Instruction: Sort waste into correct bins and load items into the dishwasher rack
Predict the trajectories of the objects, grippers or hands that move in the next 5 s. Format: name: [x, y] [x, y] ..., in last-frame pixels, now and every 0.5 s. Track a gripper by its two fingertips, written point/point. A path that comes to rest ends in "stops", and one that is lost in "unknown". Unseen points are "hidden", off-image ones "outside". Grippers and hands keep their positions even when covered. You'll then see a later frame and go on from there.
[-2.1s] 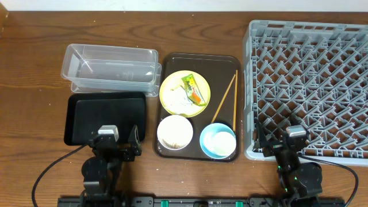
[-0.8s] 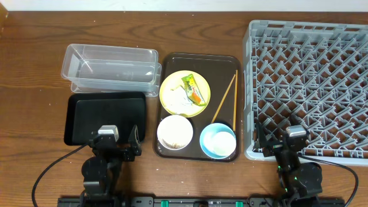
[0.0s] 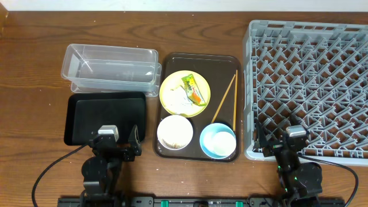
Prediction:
white cup: [223, 143] [223, 143] [223, 143] [223, 143] [223, 143] [222, 142] [216, 130] [209, 117] [206, 110] stops
robot's left gripper: [110, 121]/[137, 123] [110, 121]/[137, 123] [111, 121]/[139, 124] [127, 114]/[152, 125] [131, 106]/[154, 104] [178, 125]/[198, 132] [214, 132]/[229, 139] [215, 136]/[216, 136] [186, 101]/[187, 101] [190, 116]/[190, 116] [190, 116]/[190, 118]
robot's right gripper: [258, 121]/[288, 116] [258, 121]/[288, 116] [259, 120]/[289, 115] [245, 131]/[269, 121] [248, 134]/[275, 129] [254, 116]/[282, 121] [256, 122]/[284, 129] [256, 123]/[284, 130] [231, 118]/[244, 103] [202, 136]/[205, 109] [201, 133]/[201, 114]

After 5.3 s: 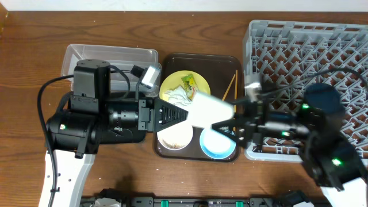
white cup: [209, 111] [241, 106] [258, 111] [267, 118] [265, 121] stops
white bowl: [175, 132] [175, 132] [175, 132] [175, 132] [175, 132] [175, 132] [174, 132] [164, 126] [131, 107] [121, 101] [121, 102]
rice and food scraps: [175, 136] [175, 136] [175, 136] [175, 136] [175, 136] [175, 136] [174, 135] [163, 130] [128, 114] [117, 115] [112, 121]
robot's left gripper: [186, 112]/[191, 117] [171, 114]/[185, 115] [165, 117]/[181, 117] [164, 116]/[180, 117] [166, 118]/[184, 122] [193, 123]/[206, 126] [198, 128]/[199, 128] [193, 117]/[194, 118] [137, 93]/[137, 92] [111, 85]/[111, 85] [113, 89]/[113, 89]
robot's right gripper: [215, 124]/[219, 110] [272, 116]/[287, 122] [270, 105]/[285, 111] [259, 114]/[282, 120] [268, 99]/[293, 104] [269, 108]/[295, 114] [269, 112]/[296, 118] stops

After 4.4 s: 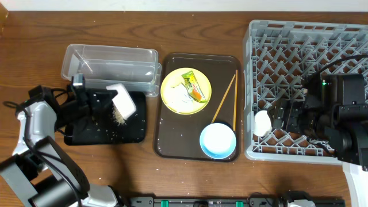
white bowl: [121, 101] [120, 101] [126, 106] [139, 108] [176, 105] [200, 116] [178, 124] [174, 128] [178, 131] [181, 134] [181, 134]
rice and food scraps: [118, 113] [112, 121] stops
robot's left gripper: [113, 86]/[113, 86] [112, 88]/[111, 87] [117, 92]/[117, 92] [128, 96]/[128, 95] [179, 99]/[179, 99] [209, 111]/[210, 111] [200, 120]/[201, 120] [192, 127]/[201, 128] [178, 85]/[197, 87] [179, 93]/[192, 95] [183, 78]/[183, 78]

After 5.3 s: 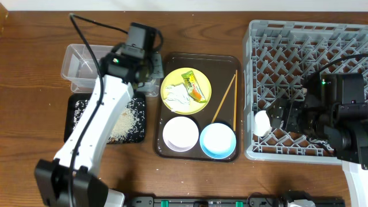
crumpled white napkin: [177, 97] [178, 98] hidden hidden hidden hidden [127, 70] hidden [127, 70] stops
green and orange snack wrapper: [194, 87] [194, 87] [194, 87] [194, 86] [194, 81] [195, 76] [190, 71] [152, 68] [146, 67] stops
robot's left gripper: [156, 57]/[157, 57] [182, 89]/[196, 91] [186, 103]/[187, 103] [150, 54]/[153, 54] [167, 66]/[184, 66] [191, 93]/[203, 93] [182, 68]/[182, 68] [128, 66]/[144, 63] [101, 78]/[130, 77] [75, 105]/[114, 106] [77, 102]/[118, 109]

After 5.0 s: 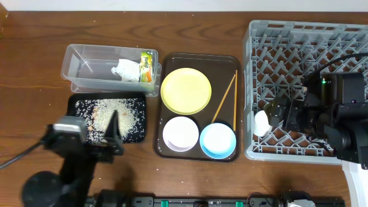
light blue bowl: [218, 141] [218, 141] [218, 141] [218, 141] [218, 141] [217, 141] [220, 133] [228, 111] [260, 98] [297, 87] [318, 81]
robot's left gripper: [80, 101]/[121, 109] [117, 112]/[147, 125] [126, 113]/[154, 124] stops
robot's right gripper: [267, 109]/[298, 117] [267, 109]/[298, 117] [267, 109]/[298, 117] [267, 109]/[298, 117] [247, 111]/[271, 112] [219, 134]/[239, 129] [228, 136]/[231, 136] [244, 112]/[244, 112] [344, 95]/[344, 95] [340, 89]/[340, 89] [335, 88]/[335, 88]

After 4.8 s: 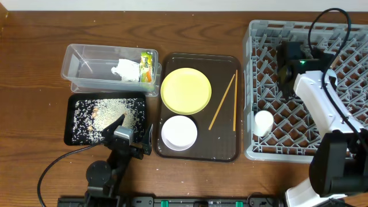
light blue bowl: [320, 81] [316, 82] [306, 84] [307, 85] [316, 87] [326, 93] [333, 110] [335, 121] stops
robot's right gripper: [334, 87]/[334, 87] [334, 90]/[334, 90] [309, 98]/[309, 98] [333, 97]/[333, 97] [324, 94]/[324, 94] [333, 93]/[333, 93] [339, 84]/[339, 84] [306, 93]/[311, 95] [328, 112]/[343, 124] [337, 132]/[348, 146] [339, 136]/[345, 144]

